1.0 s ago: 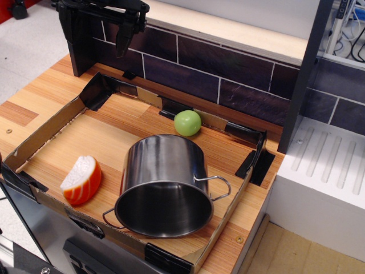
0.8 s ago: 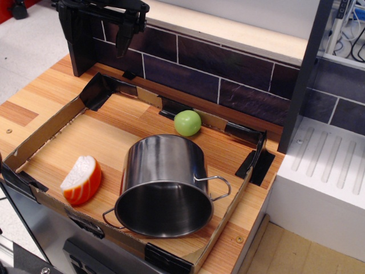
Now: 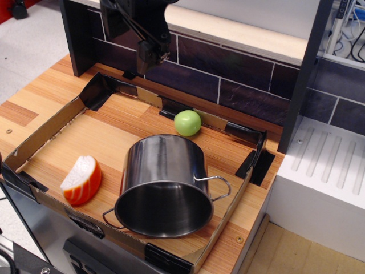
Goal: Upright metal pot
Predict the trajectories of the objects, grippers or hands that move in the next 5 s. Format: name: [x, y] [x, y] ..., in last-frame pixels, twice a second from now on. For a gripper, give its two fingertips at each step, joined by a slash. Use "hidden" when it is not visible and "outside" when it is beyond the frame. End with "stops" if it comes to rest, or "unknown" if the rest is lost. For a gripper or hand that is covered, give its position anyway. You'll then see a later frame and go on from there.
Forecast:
metal pot: [164, 186] [164, 186] [164, 186] [164, 186] [164, 186] [160, 185] [156, 183] [161, 172] [175, 153] [170, 155] [161, 173]
black robot gripper: [111, 38]/[142, 73] [141, 77]/[151, 121] [164, 136]/[157, 185] [186, 170]/[178, 220] [184, 171]/[168, 215] [182, 185]/[172, 202] [180, 178]/[172, 187] [184, 164]/[176, 173] [189, 123]/[185, 130] [180, 125]/[177, 132] [169, 143]/[166, 151]

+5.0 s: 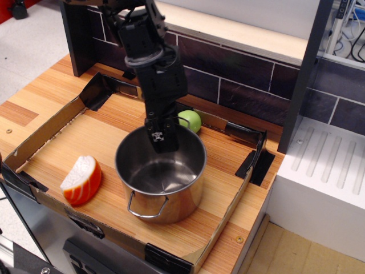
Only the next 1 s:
black robot gripper: [169, 143]/[166, 151] [169, 114]/[165, 124] [179, 58]/[176, 66]

